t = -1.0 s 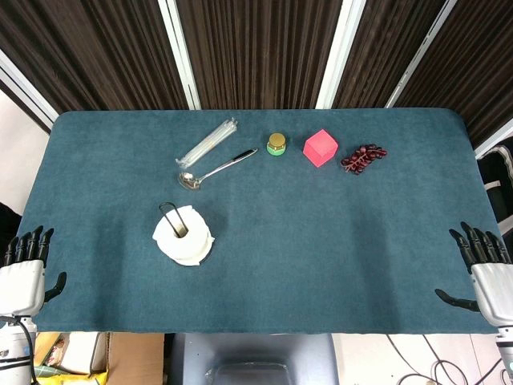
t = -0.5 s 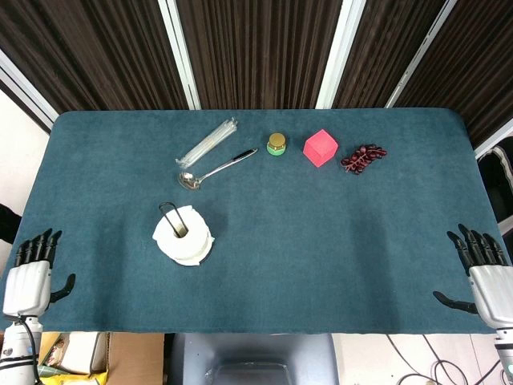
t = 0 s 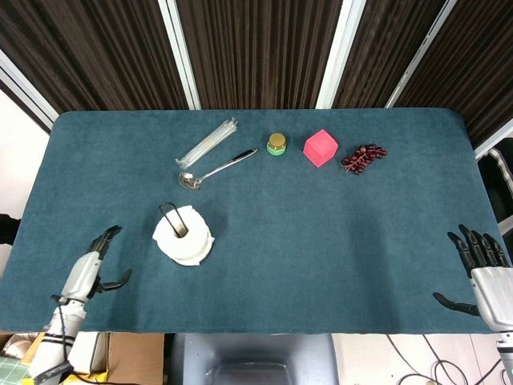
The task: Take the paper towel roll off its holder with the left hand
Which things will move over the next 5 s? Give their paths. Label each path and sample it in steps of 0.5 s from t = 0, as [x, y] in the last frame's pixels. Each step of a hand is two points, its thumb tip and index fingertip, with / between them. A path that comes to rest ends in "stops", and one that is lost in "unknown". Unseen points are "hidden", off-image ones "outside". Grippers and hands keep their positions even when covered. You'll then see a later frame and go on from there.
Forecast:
white paper towel roll: [184, 236] [185, 236] [194, 236] [191, 233] [176, 210] [141, 196] [92, 214] [82, 239] [90, 255] [87, 260] [85, 262]
left robot hand: [130, 270]/[121, 228] [176, 261]/[166, 219] [188, 256]/[177, 213] [186, 248]/[181, 210] [170, 230]/[168, 193] [138, 220]/[133, 180] [93, 240]/[83, 200] [86, 259]/[69, 221] [93, 269]/[71, 233] [79, 272]/[55, 233] [69, 268]/[56, 226]
right robot hand: [434, 294]/[448, 233] [435, 293]/[452, 231] [437, 292]/[455, 230] [436, 291]/[454, 230] [435, 293]/[452, 231] [432, 294]/[448, 233] [429, 295]/[443, 234] [426, 296]/[438, 235] stops

